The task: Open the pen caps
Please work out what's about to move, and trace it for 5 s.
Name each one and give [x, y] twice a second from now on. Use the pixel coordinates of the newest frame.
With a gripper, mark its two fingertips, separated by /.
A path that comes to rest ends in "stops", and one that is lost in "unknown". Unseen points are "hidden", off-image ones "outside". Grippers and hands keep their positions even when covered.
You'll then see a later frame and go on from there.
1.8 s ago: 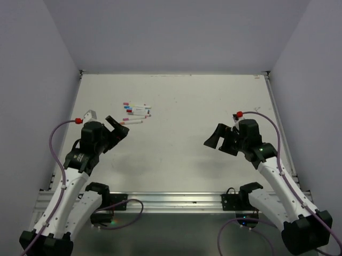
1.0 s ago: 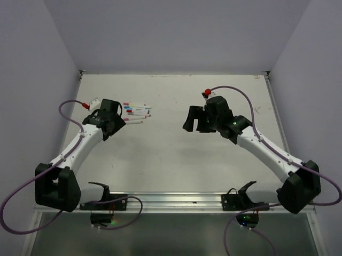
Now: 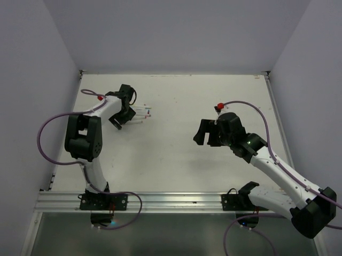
white pen with orange tip: [132, 123] [132, 123] [132, 126] [133, 140] [146, 146] [166, 142] [168, 143] [168, 144] [168, 146] stops
robot's left gripper: [120, 128]/[129, 120] [121, 129]/[130, 121] [122, 129]/[129, 123] [125, 133]/[125, 133] [153, 142]/[153, 142] [168, 135]/[168, 135] [169, 137]/[169, 137] [164, 137]/[171, 134] [167, 134]/[170, 133] [169, 134]/[169, 134] [167, 128]/[167, 128]
robot's right gripper: [195, 138]/[210, 138] [195, 140]/[210, 140] [195, 140]/[211, 141] [196, 141]/[211, 142] [183, 149]/[196, 148] [169, 150]/[176, 149] [165, 149]/[167, 149] [165, 151]/[166, 151] [165, 153]/[166, 153] [165, 154]/[165, 154] [167, 149]/[168, 148]

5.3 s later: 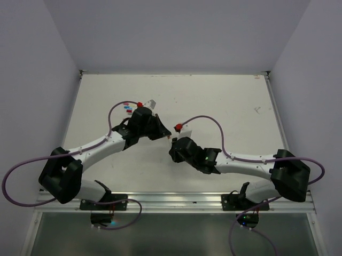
white pen with orange tip: [172, 145] [170, 149] [168, 153] [166, 156] [167, 150] [165, 150] [166, 147] [168, 144] [169, 149] [169, 162] hidden
orange pen cap: [169, 136] [167, 139] [164, 142] [162, 145] [162, 140] [161, 139] [163, 136] [165, 133] [165, 133] [154, 114] hidden
robot's left gripper: [168, 132]/[168, 132] [166, 136]/[166, 136] [154, 129]/[159, 127] [154, 133]/[162, 130] [158, 136]/[165, 134] [162, 138]/[166, 137] [164, 136]/[164, 136] [166, 129]/[166, 129] [168, 133]/[168, 133] [154, 109]/[154, 109] [159, 128]/[159, 128]
robot's right gripper: [171, 153]/[173, 152] [168, 157]/[170, 157] [164, 167]/[166, 167] [167, 160]/[169, 160] [166, 156]/[167, 155] [164, 155]/[165, 155] [164, 154]/[165, 154] [165, 150]/[167, 150] [165, 154]/[167, 154] [170, 169]/[172, 168] [190, 172]/[192, 172]

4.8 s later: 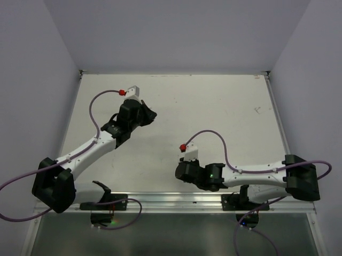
white pen with orange tip: [180, 162] hidden hidden [189, 161] stops
robot's left gripper: [155, 114]/[155, 114] [167, 157]/[167, 157] [170, 165]/[170, 165] [169, 166]/[171, 166] [171, 164]/[174, 164] [170, 163]/[174, 164] [152, 152]/[168, 153] [129, 127]/[145, 118] [131, 127]/[143, 116] [128, 127]/[137, 115] [128, 126]/[137, 114]
robot's right gripper: [182, 170]/[184, 170] [198, 175]/[199, 175] [191, 169]/[193, 169] [189, 165]/[191, 165] [186, 164]/[190, 164] [186, 164]/[191, 164] [185, 164]/[202, 162] [181, 146]/[200, 143] [184, 150]/[203, 146] [186, 150]/[205, 146] [188, 149]/[207, 146]

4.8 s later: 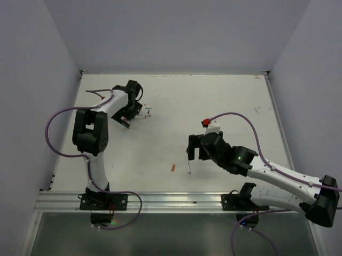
white pen with magenta tip: [136, 118] [135, 119] [131, 127] [149, 133] [167, 135] [171, 139] [174, 141] stops
magenta pen cap: [126, 119] [125, 120] [122, 123] [144, 123] [166, 123] [172, 127] [173, 129] [174, 131] hidden hidden hidden
robot's left gripper: [128, 127]/[136, 115] [127, 129]/[136, 118] [129, 127]/[130, 126] [139, 135]/[139, 135] [169, 131]/[169, 131] [172, 137]/[172, 137] [174, 139]/[174, 139] [174, 140]/[177, 140] [171, 132]/[179, 132] [176, 133]/[176, 133] [172, 126]/[172, 125]
robot's right gripper: [188, 149]/[206, 146] [189, 149]/[207, 146] [189, 150]/[208, 147] [182, 153]/[199, 149] [170, 159]/[182, 153] [169, 153]/[177, 149] [167, 151]/[172, 149] [169, 150]/[170, 150] [168, 155]/[169, 154] [167, 157]/[168, 156] [171, 151]/[173, 150]

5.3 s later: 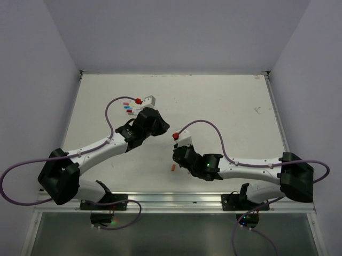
white pen with magenta tip: [177, 142] [196, 148] [197, 153] [194, 158] stops
robot's left gripper: [168, 126]/[168, 126] [164, 142]/[164, 142] [166, 159]/[166, 159] [165, 163]/[165, 163] [168, 162]/[168, 162] [167, 162]/[171, 162] [165, 161]/[171, 162] [151, 136]/[162, 136] [136, 119]/[144, 114] [137, 122]/[144, 117] [135, 117]/[143, 111]
robot's right gripper: [179, 153]/[181, 152] [195, 156]/[197, 156] [195, 161]/[197, 161] [193, 163]/[195, 163] [193, 164]/[195, 163] [192, 164]/[195, 163] [192, 164]/[195, 163] [189, 161]/[196, 159] [189, 155]/[197, 153] [192, 154]/[200, 152] [193, 154]/[201, 152]

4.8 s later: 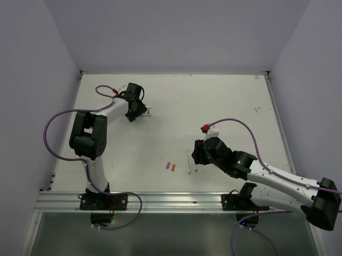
white pen with grey cap: [139, 115] [139, 115] [137, 119] [134, 126] [144, 133] [168, 139] [175, 143] [178, 145] [177, 147] [175, 149] [174, 149]
robot's left gripper: [135, 119]/[143, 113] [134, 119]/[141, 113] [133, 119]/[140, 113] [134, 119]/[134, 119] [135, 135]/[135, 135] [169, 139]/[169, 139] [175, 143]/[175, 143] [178, 145]/[178, 145] [170, 140]/[179, 137] [173, 136]/[176, 135] [174, 137]/[175, 136]
robot's right gripper: [193, 154]/[200, 152] [193, 154]/[201, 152] [193, 154]/[201, 152] [194, 156]/[202, 154] [187, 159]/[200, 155] [172, 160]/[182, 156] [172, 157]/[179, 154] [175, 154]/[176, 154] [176, 155]/[178, 155] [173, 161]/[174, 160] [171, 161]/[173, 161]

